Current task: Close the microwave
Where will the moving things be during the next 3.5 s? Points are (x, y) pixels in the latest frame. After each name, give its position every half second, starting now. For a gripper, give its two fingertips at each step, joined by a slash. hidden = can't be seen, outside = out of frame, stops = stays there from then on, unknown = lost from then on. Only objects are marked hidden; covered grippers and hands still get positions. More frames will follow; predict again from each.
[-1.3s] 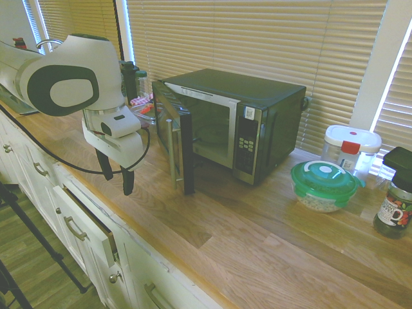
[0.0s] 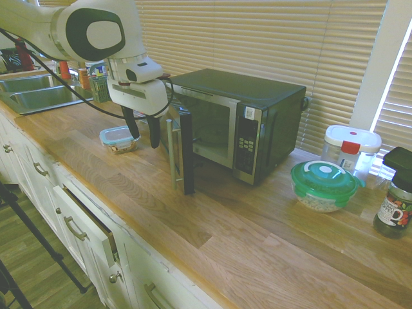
microwave door: (174, 133) (183, 131) (189, 129) (193, 127) stops
robot gripper: (136, 138)/(154, 147) (160, 128)/(180, 137) (180, 120)/(201, 128) (189, 117)/(211, 124) (186, 118)/(209, 125) (184, 118)/(207, 126) (164, 129)/(186, 138) (144, 140)/(165, 150)

